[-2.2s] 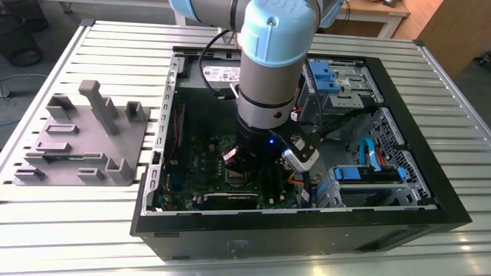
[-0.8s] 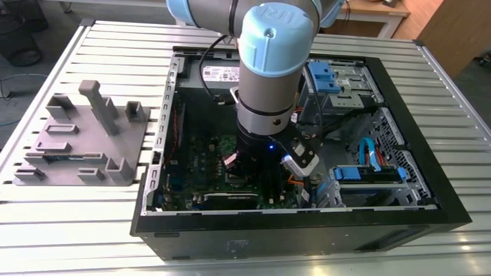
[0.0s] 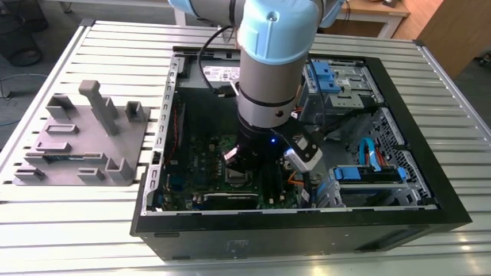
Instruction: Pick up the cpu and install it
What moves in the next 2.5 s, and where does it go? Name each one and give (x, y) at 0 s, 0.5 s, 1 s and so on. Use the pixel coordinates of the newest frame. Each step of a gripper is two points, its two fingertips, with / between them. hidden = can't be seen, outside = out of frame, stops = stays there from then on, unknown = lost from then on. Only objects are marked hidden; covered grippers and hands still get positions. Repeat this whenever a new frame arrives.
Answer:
gripper: (261, 186)/(261, 186) (262, 180)/(262, 180) (262, 179)/(262, 180) (255, 180)/(254, 180) (248, 178)/(247, 178) (247, 174)/(247, 174)

